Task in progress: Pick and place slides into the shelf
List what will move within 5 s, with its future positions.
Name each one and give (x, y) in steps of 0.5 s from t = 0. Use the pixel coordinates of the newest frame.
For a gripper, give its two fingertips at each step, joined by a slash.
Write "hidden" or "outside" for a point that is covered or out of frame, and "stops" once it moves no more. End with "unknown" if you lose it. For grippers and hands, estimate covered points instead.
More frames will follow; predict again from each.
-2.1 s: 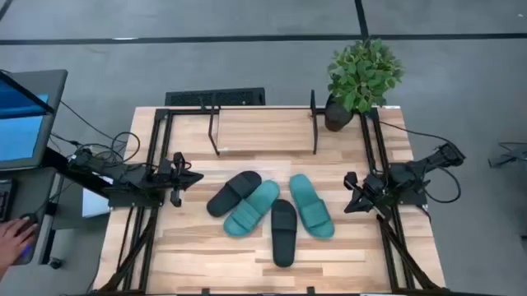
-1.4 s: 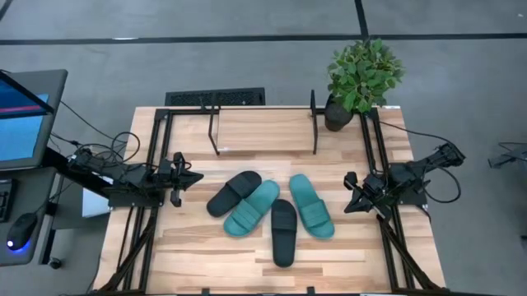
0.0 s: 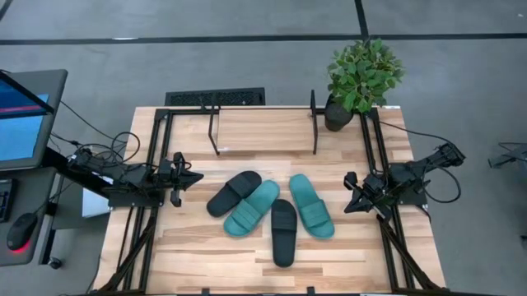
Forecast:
robot's left gripper: (205, 177)/(205, 177) (205, 177)/(205, 177) (205, 177)/(205, 177) (205, 178)/(205, 178) (199, 186)/(199, 186) (201, 172)/(201, 172) (209, 178)/(209, 178) (207, 185)/(207, 185) (212, 199)/(212, 199) (217, 196)/(215, 199) (208, 201)/(203, 206)

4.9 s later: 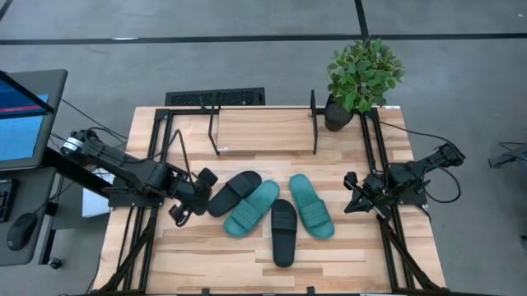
black slide sandal: (234, 193) (234, 193) (234, 193) (234, 193) (234, 193) (234, 193) (234, 193) (233, 192) (235, 187) (237, 168) (235, 139)
robot's left gripper: (209, 198)/(204, 204) (214, 208)/(209, 213) (215, 209)/(210, 214) (213, 210)/(208, 215) (215, 211)/(210, 216) (214, 211)/(210, 216) (213, 212)/(212, 213) (215, 214)/(215, 215) (225, 211)/(225, 211) (229, 196)/(229, 196) (238, 164)/(238, 165)

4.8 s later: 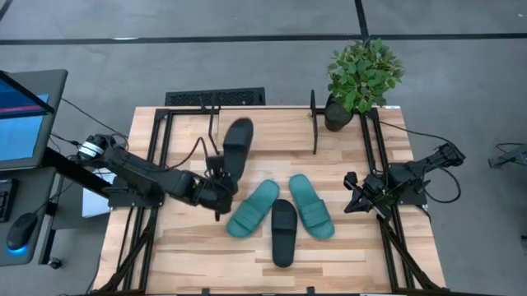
black slide sandal: (236, 150) (233, 123) (235, 113) (234, 123) (230, 126) (227, 129) stops
robot's left gripper: (235, 177)/(235, 177) (237, 147)/(237, 148) (240, 136)/(240, 136) (238, 146)/(238, 146) (231, 147)/(231, 147) (229, 148)/(229, 148) (229, 149)/(229, 150) (229, 148)/(230, 151) (228, 148)/(230, 153) (227, 149)/(228, 155) (229, 157)/(230, 164)

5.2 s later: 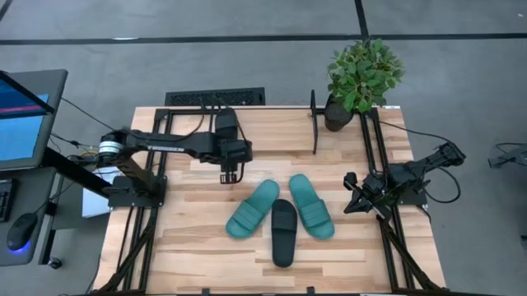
robot's left gripper: (234, 155)/(234, 162) (229, 144)/(231, 152) (230, 157)/(231, 164) (222, 179)/(224, 185) (219, 197)/(220, 202) (215, 196)/(215, 201) (214, 202)/(212, 208) (212, 208)/(209, 214) (213, 204)/(210, 211) (213, 201)/(211, 207) (213, 200)/(211, 206)
robot's right gripper: (344, 212)/(344, 212) (344, 212)/(344, 212) (344, 212)/(344, 212) (344, 212)/(344, 212) (344, 212)/(344, 212) (343, 211)/(343, 211) (375, 188)/(375, 188) (422, 160)/(422, 159) (420, 160)/(420, 160) (375, 168)/(375, 167) (333, 187)/(333, 187)

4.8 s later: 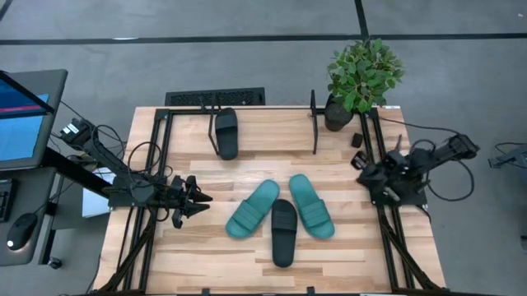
robot's left gripper: (213, 200)/(211, 206) (213, 200)/(211, 206) (213, 204)/(210, 210) (212, 211)/(210, 217) (211, 218)/(207, 224) stops
robot's right gripper: (352, 180)/(352, 180) (316, 200)/(316, 200) (308, 233)/(308, 232) (295, 266)/(295, 257) (286, 276)/(286, 268) (281, 268)/(282, 260) (282, 266)/(282, 258) (284, 272)/(284, 264) (284, 265)/(284, 257) (285, 268)/(285, 261) (285, 272)/(284, 264)

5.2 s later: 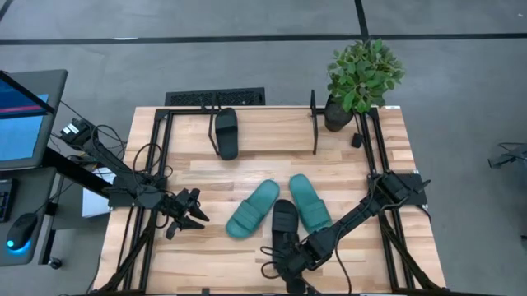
black slide sandal: (284, 233) (284, 233) (284, 233) (287, 228) (289, 226) (287, 230) (286, 221) (285, 203) (275, 182) (264, 160) (257, 144)
robot's left gripper: (209, 221)/(206, 228) (209, 221)/(206, 228) (211, 218)/(208, 225) (210, 219)/(208, 225) (210, 219)/(208, 225) (208, 217)/(207, 223) (203, 213)/(202, 219) stops
robot's right gripper: (285, 270)/(284, 263) (283, 265)/(282, 260) (284, 262)/(284, 262) (290, 254)/(290, 254) (289, 256)/(289, 256) (285, 246)/(285, 246) (284, 229)/(284, 229) (281, 219)/(281, 219) (273, 197)/(273, 197) (261, 170)/(261, 170) (253, 147)/(253, 147)

